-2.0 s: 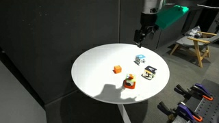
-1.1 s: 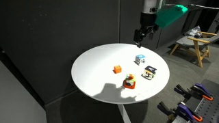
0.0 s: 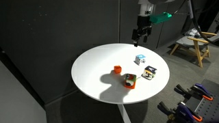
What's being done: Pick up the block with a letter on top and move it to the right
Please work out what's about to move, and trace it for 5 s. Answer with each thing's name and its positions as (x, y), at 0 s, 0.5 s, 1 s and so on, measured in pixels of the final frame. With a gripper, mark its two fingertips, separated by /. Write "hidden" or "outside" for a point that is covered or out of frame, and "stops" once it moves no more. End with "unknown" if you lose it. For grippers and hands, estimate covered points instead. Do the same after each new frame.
gripper: (145, 43)/(137, 47) (150, 47)/(143, 51) (155, 51)/(149, 55) (156, 53)/(149, 57) (156, 53)/(149, 57) (156, 57)/(150, 61) (157, 62)/(150, 66) (155, 65)/(150, 69) (153, 66)/(148, 71) (152, 68)/(148, 72) (151, 67)/(149, 69)

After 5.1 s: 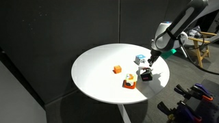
gripper: (151, 66)/(150, 67) (154, 64)/(153, 64) (154, 64)/(152, 64) (155, 63)/(151, 64) (159, 58)/(151, 60) (170, 56)/(162, 60) (180, 54)/(174, 58) (176, 54)/(171, 59) (166, 59)/(160, 64) (158, 62)/(153, 67) (155, 65)/(147, 68)

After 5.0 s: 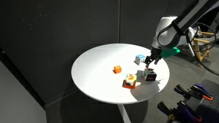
black and white letter block: (150, 74) (150, 74) (150, 74) (150, 74) (151, 74) (150, 73) (153, 66) (157, 60) (162, 55) (161, 54) (159, 57)
gripper: (155, 65)/(147, 68) (155, 66)/(145, 67) (154, 67)/(145, 69) (154, 69)/(145, 71) (154, 70)/(146, 72) (151, 70)/(147, 71) (152, 64)/(149, 65) (156, 57)/(154, 57) (162, 52)/(159, 53) (162, 52)/(160, 52) (157, 56)/(155, 55)

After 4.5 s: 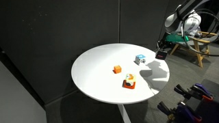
black and white letter block: (161, 54) (159, 57) (157, 60) (156, 61) (155, 62) stops
gripper: (162, 52)/(159, 52) (157, 56)/(155, 56) (158, 58)/(156, 58) (158, 58)/(156, 57) (160, 60)/(153, 57) (161, 58)/(152, 56) (164, 56)/(154, 56) (172, 57)/(163, 60) (183, 54)/(175, 58) (191, 46)/(183, 49) (193, 44)/(184, 46)

